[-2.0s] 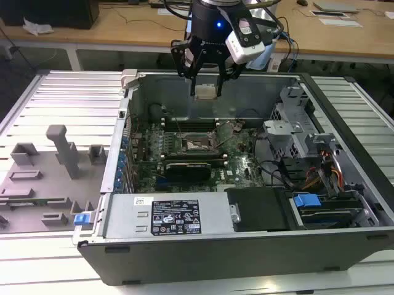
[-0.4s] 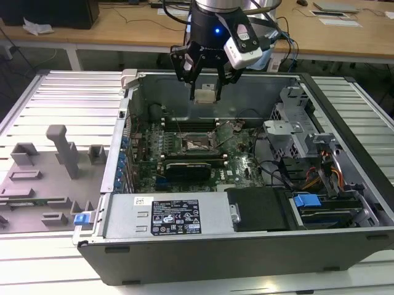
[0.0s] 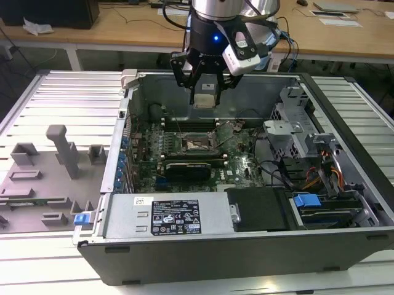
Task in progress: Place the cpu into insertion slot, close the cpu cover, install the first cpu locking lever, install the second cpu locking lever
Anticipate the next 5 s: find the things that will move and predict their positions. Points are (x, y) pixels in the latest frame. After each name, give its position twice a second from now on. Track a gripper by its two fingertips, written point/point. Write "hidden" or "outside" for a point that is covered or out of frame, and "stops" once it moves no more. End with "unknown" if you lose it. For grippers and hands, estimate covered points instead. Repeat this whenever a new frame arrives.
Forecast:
silver square CPU: (204, 101) (205, 104) (205, 108) (204, 111) (203, 115) (203, 117) (203, 118) (203, 121) (203, 123) (203, 125) (203, 126)
gripper: (215, 101)/(194, 100) (215, 105)/(194, 105) (215, 110)/(195, 110) (214, 113)/(194, 113) (213, 116)/(193, 116) (212, 117)/(193, 117) (212, 120)/(193, 119) (213, 123)/(193, 120) (213, 126)/(194, 122) (213, 128)/(195, 123) (213, 130)/(195, 124)

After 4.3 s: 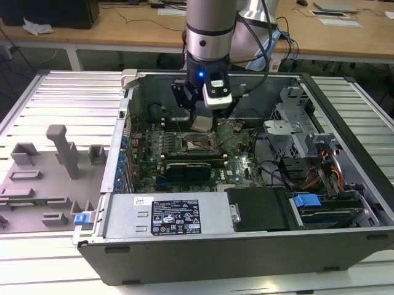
silver square CPU: (203, 124) (203, 126) (203, 127) (203, 129) (203, 131) (203, 132) (203, 133) stops
gripper: (213, 127)/(194, 123) (213, 129)/(195, 124) (213, 132)/(196, 125) (213, 134)/(197, 126) (212, 136)/(198, 127) (211, 139)/(199, 128) (211, 141)/(200, 129) (210, 142)/(201, 130) (208, 144)/(203, 131) stops

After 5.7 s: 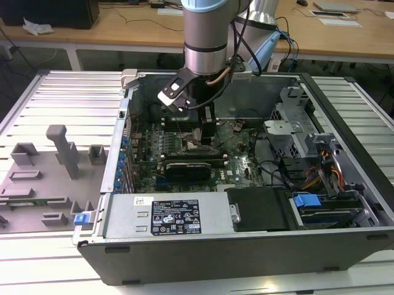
silver square CPU: (204, 135) (203, 135) (202, 135) (200, 136) (199, 138) (199, 139) stops
gripper: (206, 143)/(203, 130) (205, 143)/(203, 130) (203, 142)/(201, 129) (202, 143)/(200, 131) (201, 146)/(199, 133) (200, 147)/(199, 135) stops

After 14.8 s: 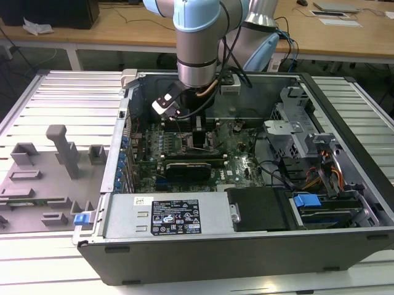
gripper: (198, 149)/(197, 137) (198, 150)/(197, 136) (198, 150)/(197, 136) (199, 147)/(198, 133) (199, 146)/(198, 135) (198, 141)/(198, 140) (198, 142)/(198, 141) (198, 144)/(198, 144) (198, 145)/(198, 144) (198, 144)/(198, 144) (199, 137)/(199, 137)

